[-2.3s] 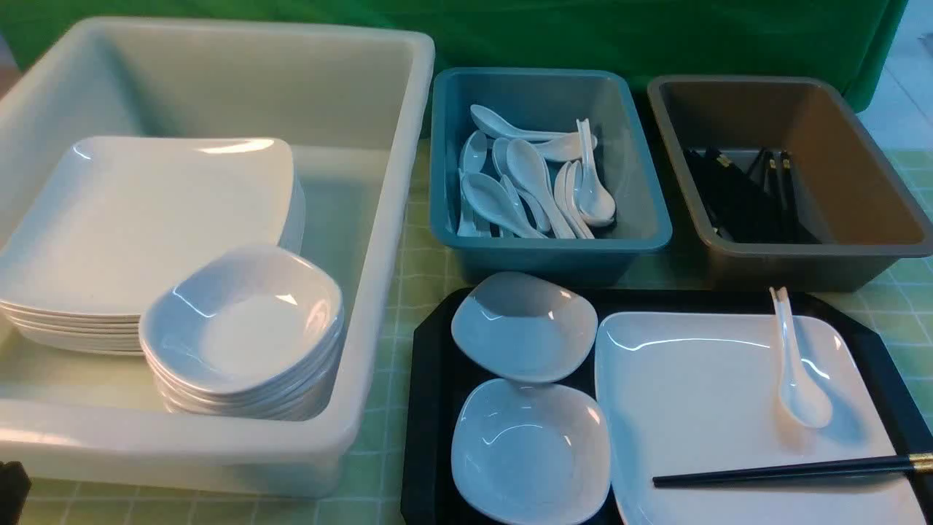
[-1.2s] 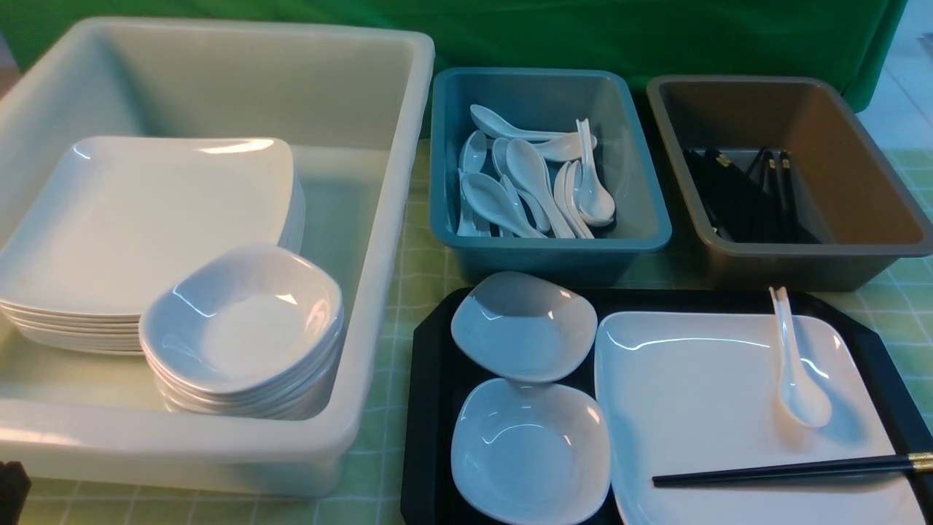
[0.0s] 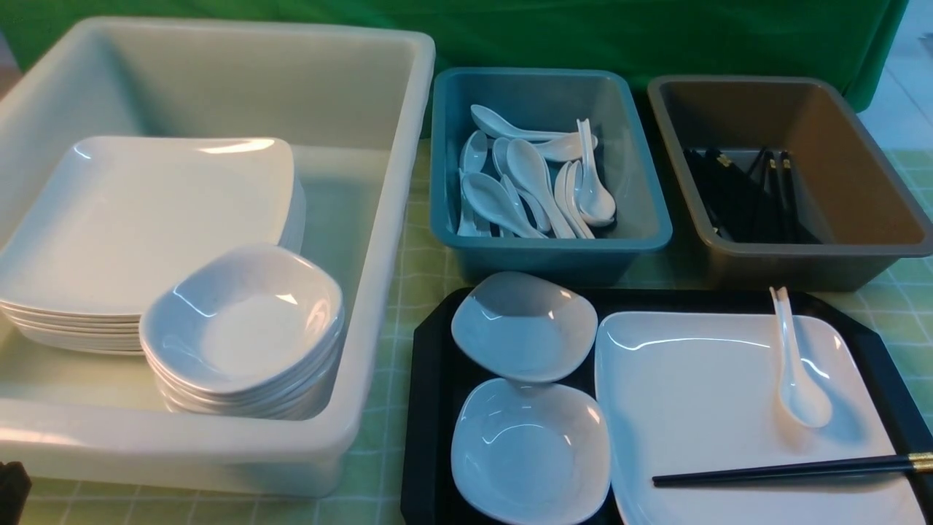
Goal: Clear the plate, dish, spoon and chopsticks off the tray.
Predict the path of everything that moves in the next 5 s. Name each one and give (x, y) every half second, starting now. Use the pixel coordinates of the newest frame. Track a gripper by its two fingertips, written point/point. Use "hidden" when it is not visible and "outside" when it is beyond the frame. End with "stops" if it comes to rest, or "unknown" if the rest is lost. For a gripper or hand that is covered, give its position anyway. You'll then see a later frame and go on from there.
black chopsticks with gold ends: (799, 471) (799, 471) (799, 471) (799, 471) (799, 471) (799, 471) (803, 452) (800, 259) (831, 121) (812, 148) (767, 195)
robot's right gripper: outside outside (838, 506)/(853, 458) (863, 503)/(865, 440) (872, 487)/(863, 414) (852, 480)/(839, 421) (870, 464)/(867, 450) (874, 337)/(875, 323) (834, 128)/(846, 118) (822, 141)/(834, 140) (802, 167)/(843, 165)

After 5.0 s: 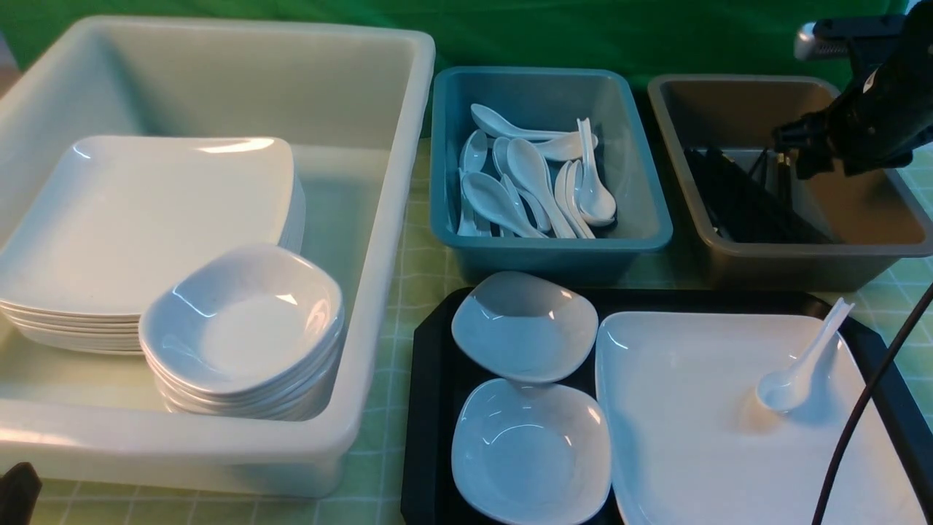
white soup spoon: (800, 365) (801, 366) (802, 366) (803, 366) (803, 365) (808, 369) (733, 156) (666, 135) (605, 176) (569, 201) (569, 201)
robot's right gripper: (802, 167)/(843, 165) (893, 202)/(895, 201) (768, 337)/(821, 350) (782, 332)/(838, 345) (780, 354)/(833, 367) (784, 366)/(803, 368) (722, 113)/(741, 114) (578, 86)/(602, 87) (604, 74)/(619, 72) (854, 167)/(854, 167) outside

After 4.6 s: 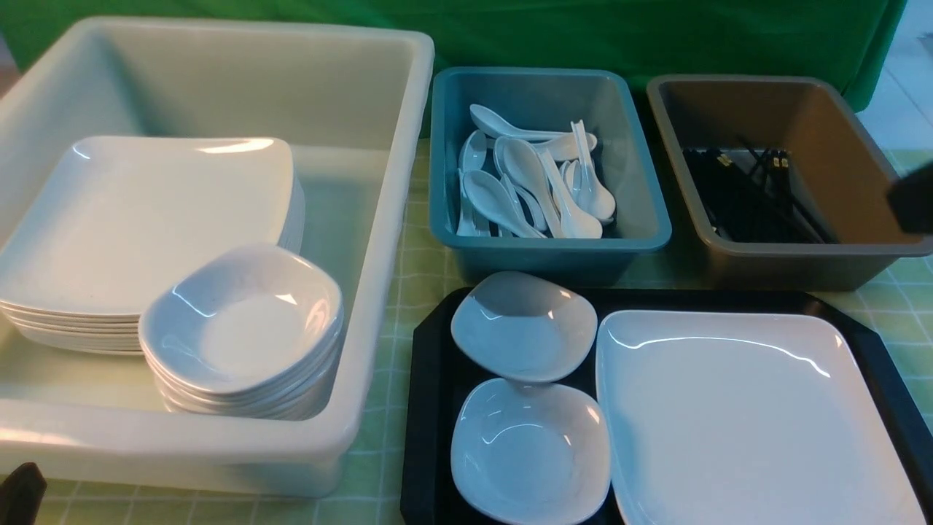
small white dish: (531, 451) (531, 451) (531, 451) (531, 451) (531, 451) (531, 451) (531, 451) (531, 451) (531, 451) (533, 452) (526, 431)
robot's left gripper: outside/(28, 473) outside/(28, 473) outside/(28, 473) (0, 435)/outside (118, 474)/(117, 469) (189, 470)/(189, 469) outside outside (564, 470)/outside (556, 485)/outside (541, 490)/(548, 514)
robot's right gripper: (914, 210)/(915, 209) outside outside outside outside outside outside outside outside stops

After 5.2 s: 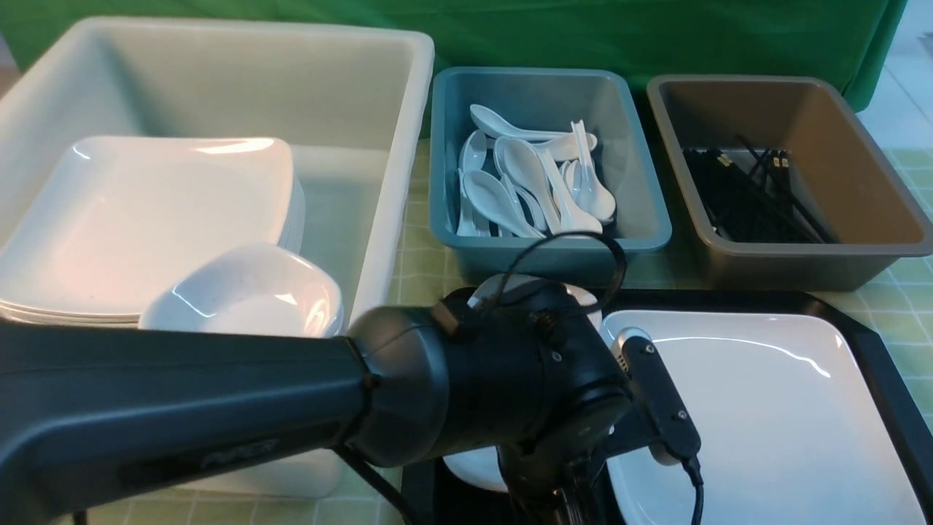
small white dish: (522, 420) (514, 358) (278, 300) (217, 297) (233, 311) (241, 314) (241, 314) (241, 314) (241, 314) (241, 314) hidden
small white dish: (529, 327) (529, 327) (529, 327) (529, 327) (529, 327) (529, 327) (529, 327) (529, 327) (529, 327) (530, 325) (521, 309)
robot's left gripper: (547, 487)/(550, 495) (566, 436)/(569, 439) (224, 247)/(227, 248) (262, 290)/(265, 292) (288, 318)/(311, 329) (311, 283)/(372, 305) (533, 379)/(534, 380) (535, 364)/(538, 402) (553, 360)/(550, 405) (548, 375)/(547, 394) (573, 351)/(573, 353)

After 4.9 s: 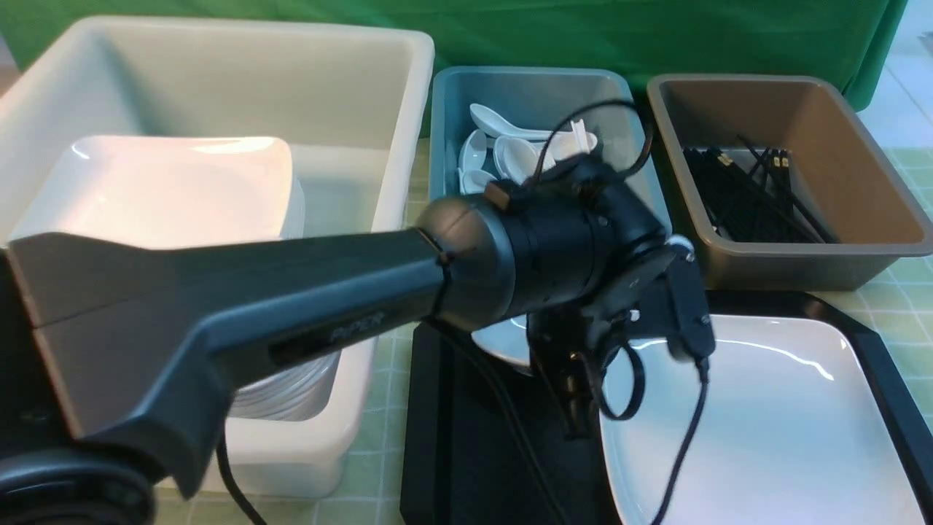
small white dish: (536, 311) (424, 295) (312, 279) (225, 271) (242, 290) (252, 307) (238, 308) stops
robot's left gripper: (564, 365)/(564, 368) (559, 146)/(561, 149) (336, 155)/(340, 158) (253, 264)/(256, 266) (284, 304)/(287, 306) (287, 310)/(318, 330) (306, 315)/(355, 337) (575, 439)/(578, 440) (591, 470)/(630, 469) (607, 478)/(644, 473) (616, 461)/(649, 454)

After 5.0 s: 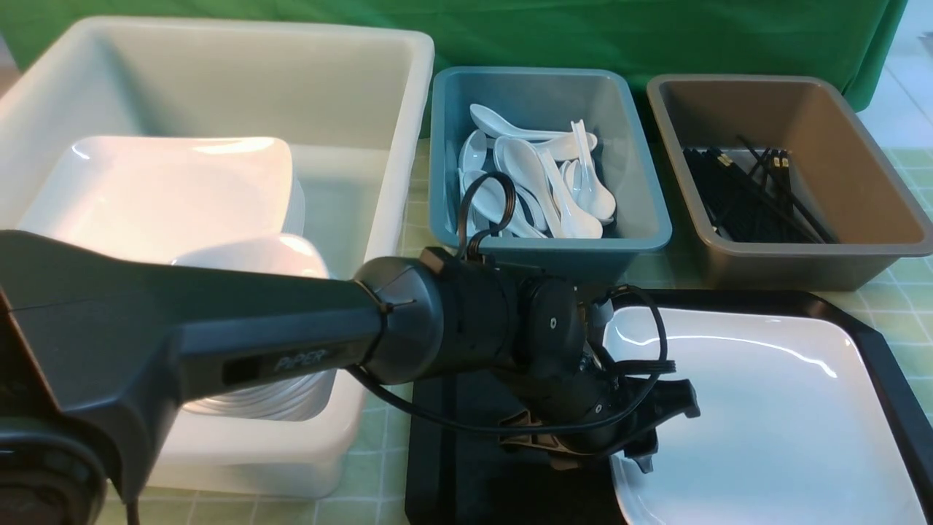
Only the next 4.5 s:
square white plate: (755, 427) (764, 424) (769, 419) (771, 419) (776, 418) (777, 402) (781, 390) (784, 382) (793, 423) (787, 429)
black serving tray: (676, 416) (686, 414) (693, 414) stops
robot's left gripper: (616, 461)/(649, 454) (626, 459)/(646, 454) (630, 442)/(656, 433) (634, 448)/(647, 444) (644, 448)/(648, 447) (663, 405)/(666, 404) (671, 380)/(674, 380) (686, 371)/(690, 370) (692, 358)/(696, 358) (681, 355)/(685, 354)

